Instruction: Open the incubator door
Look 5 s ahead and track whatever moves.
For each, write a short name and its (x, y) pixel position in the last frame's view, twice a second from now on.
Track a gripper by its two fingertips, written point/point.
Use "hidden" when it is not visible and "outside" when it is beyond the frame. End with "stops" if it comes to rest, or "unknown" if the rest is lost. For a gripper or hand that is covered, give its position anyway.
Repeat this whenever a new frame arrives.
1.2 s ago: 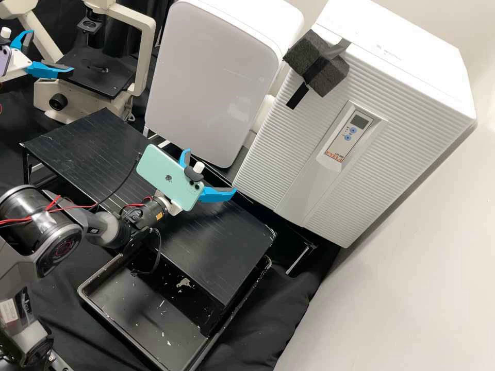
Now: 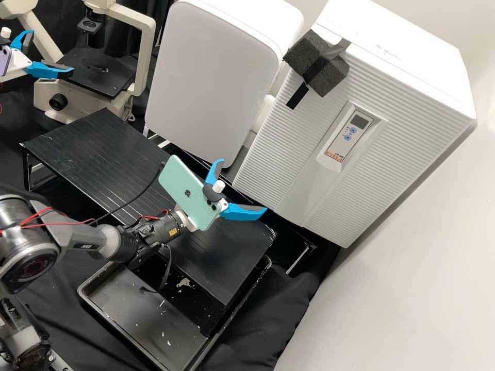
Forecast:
right gripper: (224, 159)/(267, 208) (244, 134)/(288, 186) (256, 122)/(301, 176) (260, 115)/(307, 171) (258, 104)/(306, 160) (266, 112)/(312, 162) (267, 112)/(309, 155) (268, 112)/(302, 149) (268, 113)/(300, 146) (267, 113)/(298, 145) (265, 119)/(293, 148)

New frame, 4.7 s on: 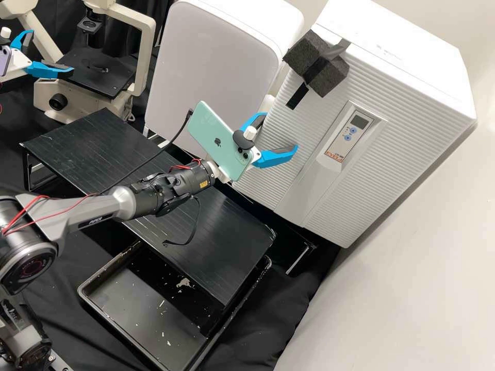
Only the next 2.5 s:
white ribbed incubator door: (345, 143) (344, 146) (343, 150) (343, 161) (352, 182) (357, 195)
right gripper: (267, 114)/(298, 145) (264, 123)/(290, 150) (261, 132)/(282, 155) (261, 161)/(273, 180) (251, 178)/(256, 188) (245, 189)/(246, 193)

